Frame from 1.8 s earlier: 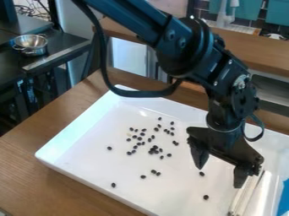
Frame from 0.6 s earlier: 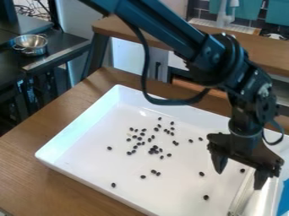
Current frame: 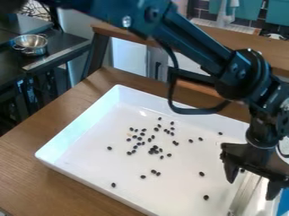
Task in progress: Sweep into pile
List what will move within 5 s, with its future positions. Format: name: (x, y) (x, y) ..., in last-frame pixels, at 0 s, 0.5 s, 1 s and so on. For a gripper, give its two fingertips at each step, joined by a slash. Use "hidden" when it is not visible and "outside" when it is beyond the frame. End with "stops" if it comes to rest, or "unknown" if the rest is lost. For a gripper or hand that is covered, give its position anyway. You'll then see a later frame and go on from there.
silver metal bar: (245, 192) (244, 193) (222, 191) (185, 182) (138, 171) (124, 162) (168, 141) (207, 158) (217, 155) (216, 153) (203, 155)
black beans: (156, 147) (156, 147) (155, 147) (154, 147) (151, 146) (149, 148) (149, 149) (149, 149) (149, 149) (153, 147) (152, 147)
black robot gripper: (231, 183)/(269, 200) (236, 190)/(257, 199) (215, 186)/(233, 193) (179, 176)/(195, 183) (132, 165)/(148, 171) (118, 156)/(134, 160) (160, 133)/(178, 137) (200, 152)/(219, 156) (210, 151)/(227, 154) (208, 150)/(225, 153) (195, 152)/(212, 155)

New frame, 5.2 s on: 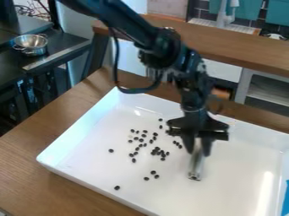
silver metal bar: (197, 156) (154, 154) (120, 157) (152, 151) (183, 145) (192, 140) (186, 135) (179, 137) (170, 141) (138, 149) (98, 163)
black beans: (152, 147) (146, 147) (140, 147) (139, 147) (139, 147) (139, 147) (139, 147) (139, 147) (137, 147) (119, 153) (93, 161)
white tray: (179, 160) (179, 160) (179, 160) (179, 160) (179, 160) (179, 160) (179, 160) (179, 160) (177, 161) (175, 162) (174, 164)
black robot gripper: (190, 153)/(206, 156) (146, 151)/(163, 152) (113, 153)/(130, 155) (143, 148)/(160, 148) (173, 143)/(191, 142) (182, 139)/(199, 137) (177, 136)/(193, 133) (171, 138)/(187, 135) (161, 141)/(177, 138) (129, 148)/(146, 146) (90, 160)/(108, 158)

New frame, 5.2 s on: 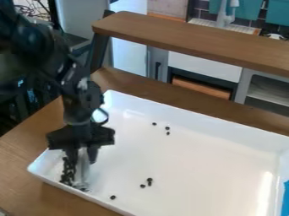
silver metal bar: (82, 168) (157, 174) (210, 197) (220, 214) (188, 207) (138, 194) (90, 181) (89, 158) (144, 151) (192, 150) (184, 152)
black beans: (83, 164) (83, 165) (83, 165) (83, 165) (83, 165) (79, 168) (75, 172) (73, 173) (73, 173) (74, 173) (75, 170)
white tray: (174, 165) (174, 165) (174, 165) (174, 165) (174, 165) (172, 167) (170, 169) (170, 170) (170, 170) (170, 169) (171, 167)
black robot gripper: (74, 165)/(92, 163) (147, 170)/(166, 168) (199, 192)/(219, 191) (210, 210)/(231, 211) (179, 202)/(199, 204) (131, 186)/(149, 190) (84, 171)/(101, 177) (83, 150)/(100, 154) (137, 145)/(154, 147) (184, 146)/(202, 147) (177, 148)/(194, 150)

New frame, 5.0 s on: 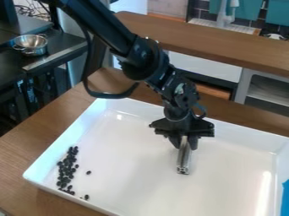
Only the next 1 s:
silver metal bar: (184, 152) (149, 143) (124, 141)
black robot gripper: (177, 148)/(194, 150) (141, 140)/(157, 140) (114, 140)/(130, 136)

